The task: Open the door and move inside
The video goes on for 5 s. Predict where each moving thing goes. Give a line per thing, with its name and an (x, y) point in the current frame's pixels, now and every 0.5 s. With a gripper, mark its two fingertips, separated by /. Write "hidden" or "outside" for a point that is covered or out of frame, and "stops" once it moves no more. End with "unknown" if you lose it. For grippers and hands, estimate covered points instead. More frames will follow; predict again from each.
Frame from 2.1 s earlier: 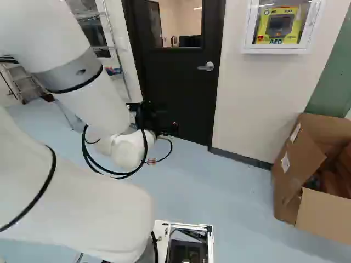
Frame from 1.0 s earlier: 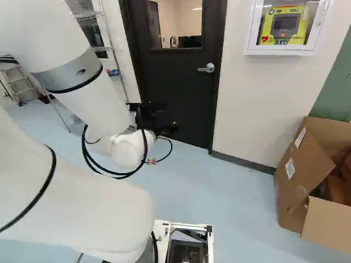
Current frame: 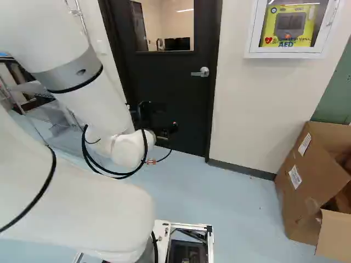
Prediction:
black door with window: (165, 73) (151, 75) (140, 76) (133, 78) (135, 79) stops
black robot gripper: (147, 122)/(175, 123) (147, 122)/(175, 123) (147, 122)/(175, 123) (147, 122)/(175, 123) (147, 122)/(176, 123) (147, 121)/(176, 122) (148, 120)/(176, 121) (148, 116)/(177, 117) (149, 109)/(177, 109) (150, 101)/(177, 101) (150, 94)/(177, 93)

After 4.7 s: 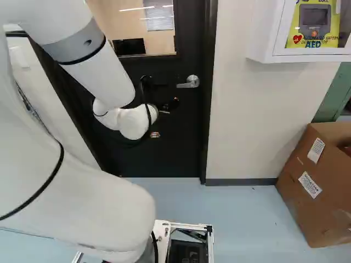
black robot gripper: (150, 99)/(177, 98) (150, 91)/(177, 90) (151, 83)/(178, 82) (152, 76)/(178, 74) (155, 74)/(180, 72) (157, 77)/(181, 76) (159, 81)/(181, 81) (159, 87)/(181, 87) (160, 93)/(182, 93) (162, 98)/(183, 98) (162, 100)/(184, 99)

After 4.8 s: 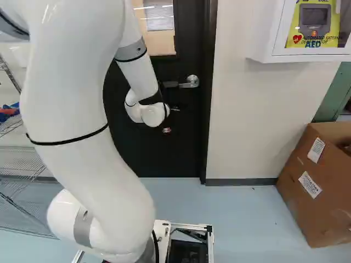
black robot gripper: (162, 101)/(184, 101) (161, 97)/(183, 97) (160, 92)/(183, 92) (159, 87)/(183, 86) (159, 81)/(183, 80) (161, 79)/(184, 78) (164, 80)/(186, 79) (165, 85)/(186, 84) (167, 91)/(188, 91) (168, 94)/(188, 94) (169, 94)/(188, 94)

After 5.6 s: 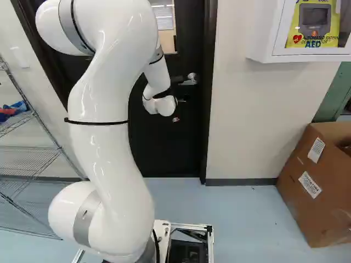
black door with window: (137, 78) (136, 78) (136, 77) (135, 76) (134, 76) (133, 75) stops
black robot gripper: (169, 94)/(188, 94) (169, 93)/(187, 93) (168, 91)/(186, 91) (168, 90)/(184, 90) (166, 89)/(183, 89) (165, 89)/(181, 89) (163, 88)/(179, 88) (161, 87)/(178, 88) stops

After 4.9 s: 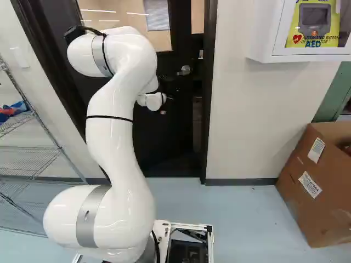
black robot gripper: (161, 89)/(178, 90) (160, 92)/(177, 92) (159, 94)/(177, 94) (159, 97)/(178, 97) (159, 100)/(179, 100) (158, 103)/(180, 103) (157, 106)/(179, 106) (155, 108)/(179, 109) stops

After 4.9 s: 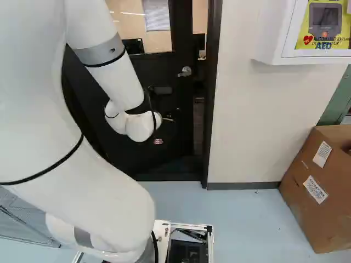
black door with window: (131, 76) (122, 77) (115, 79) (117, 82) (121, 85) (124, 88) (124, 88) (124, 88) (124, 88) (123, 87) (122, 86)
black robot gripper: (155, 108)/(179, 109) (155, 108)/(179, 109) (155, 108)/(179, 109) (155, 108)/(179, 109) (155, 108)/(179, 109) (155, 108)/(179, 109) (155, 108)/(179, 109) (154, 107)/(178, 107) (153, 106)/(176, 107) (150, 106)/(173, 107) (147, 106)/(169, 107)

